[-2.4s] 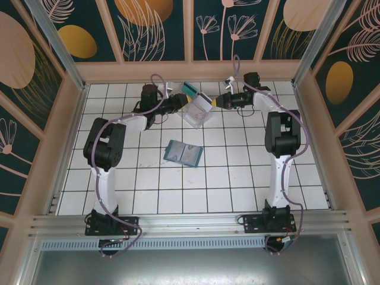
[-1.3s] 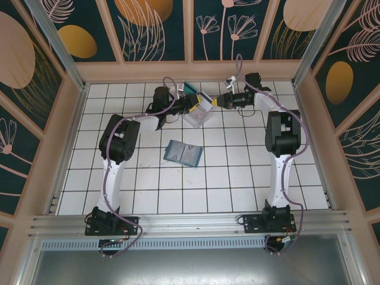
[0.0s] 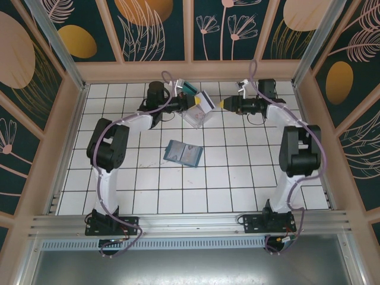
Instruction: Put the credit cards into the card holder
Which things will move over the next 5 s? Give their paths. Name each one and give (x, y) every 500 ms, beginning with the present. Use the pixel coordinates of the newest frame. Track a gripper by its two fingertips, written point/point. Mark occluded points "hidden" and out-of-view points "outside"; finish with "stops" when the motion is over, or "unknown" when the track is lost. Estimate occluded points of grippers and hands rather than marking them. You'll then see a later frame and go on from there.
white card with black stripe: (205, 102) (203, 117) (199, 140) (192, 154) (189, 153) stops
robot's left gripper: (199, 101)/(199, 101) (197, 117)/(197, 117) (190, 123)/(192, 122) (166, 140)/(169, 140) (165, 152)/(167, 151) (168, 156)/(169, 156) stops
robot's right gripper: (219, 105)/(223, 107) (205, 115)/(207, 116) (206, 127)/(206, 127) (194, 151)/(194, 151) (192, 149)/(192, 149) (193, 148)/(193, 148) (193, 149)/(193, 149) (191, 148)/(191, 148) (191, 149)/(191, 149) (191, 150)/(191, 150) (191, 152)/(191, 152)

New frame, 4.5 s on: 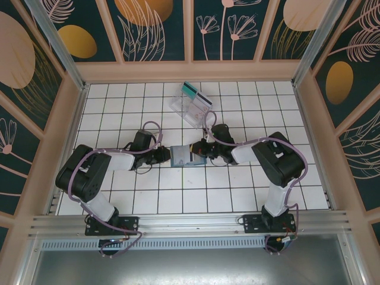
robot's right gripper: (191, 150)/(191, 150) (191, 152)/(191, 152) (194, 154)/(194, 154) (195, 155)/(195, 155) (192, 152)/(192, 152) (192, 154)/(192, 154) (194, 158)/(194, 158) (194, 161)/(194, 161) (194, 159)/(194, 159) (196, 157)/(196, 157) (193, 153)/(193, 153)

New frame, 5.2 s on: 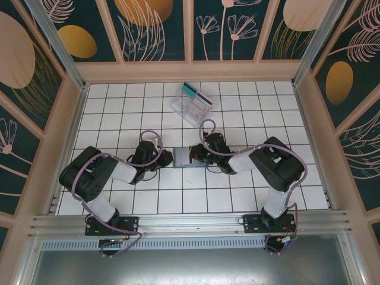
robot's right gripper: (190, 152)/(191, 152) (185, 150)/(191, 151) (194, 153)/(200, 154) (193, 155)/(196, 155) (188, 153)/(192, 153) (187, 152)/(192, 152) (207, 148)/(216, 149) (203, 151)/(208, 152) (194, 147)/(198, 147) (186, 152)/(191, 151) (185, 153)/(192, 152)

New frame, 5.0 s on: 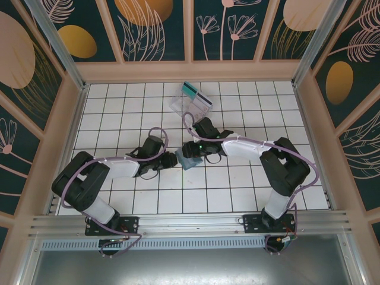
blue folding card holder: (189, 157) (188, 157) (188, 157) (184, 157) (181, 159) (180, 159) (177, 157) (175, 156) (174, 156) (175, 154) (180, 152)
robot's left gripper: (172, 161)/(176, 160) (166, 142)/(173, 140) (183, 121)/(188, 121) (183, 148)/(186, 148) (174, 161)/(177, 160) (174, 160)/(177, 159) (171, 154)/(178, 153) (163, 142)/(172, 140) (166, 147)/(169, 146) stops
robot's right gripper: (185, 153)/(192, 152) (185, 153)/(193, 152) (190, 161)/(197, 161) (190, 161)/(196, 161) (182, 149)/(188, 149) (192, 148)/(197, 147) (183, 167)/(191, 164) (181, 163)/(189, 160) (178, 163)/(186, 160) (179, 161)/(183, 159) (186, 158)/(187, 157)

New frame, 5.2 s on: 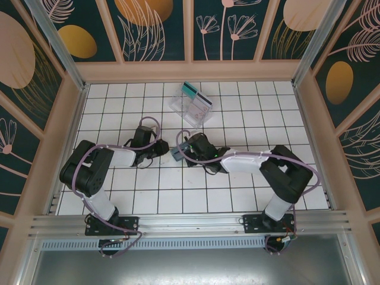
blue folding card holder: (182, 151) (189, 153) (191, 151) (192, 153) (193, 155) (193, 158) (194, 161) (199, 162) (204, 163) stops
robot's left gripper: (167, 148)/(168, 148) (167, 148)/(170, 147) (177, 140)/(180, 139) (185, 149)/(188, 148) (183, 152)/(186, 152) (184, 156)/(187, 155) (184, 157)/(188, 156) (187, 160)/(191, 160) (196, 167)/(200, 167) (195, 166)/(202, 165) (189, 161)/(194, 160)
robot's right gripper: (188, 154)/(189, 153) (194, 157)/(194, 157) (194, 154)/(194, 154) (194, 155)/(195, 155) (193, 161)/(200, 159) (205, 152)/(208, 152) (207, 176)/(207, 176) (202, 166)/(203, 166) (211, 159)/(212, 159) (212, 156)/(213, 156) (213, 156)/(214, 156)

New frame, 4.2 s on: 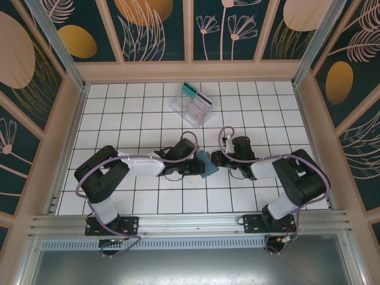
robot's left gripper: (200, 170)/(204, 170) (185, 159)/(192, 157) (192, 164)/(197, 163) (195, 156)/(201, 156) (196, 157)/(202, 157) (200, 156)/(206, 157) (202, 156)/(207, 157) (196, 156)/(204, 156) (192, 160)/(194, 160) (195, 161)/(197, 160) (196, 157)/(197, 156)

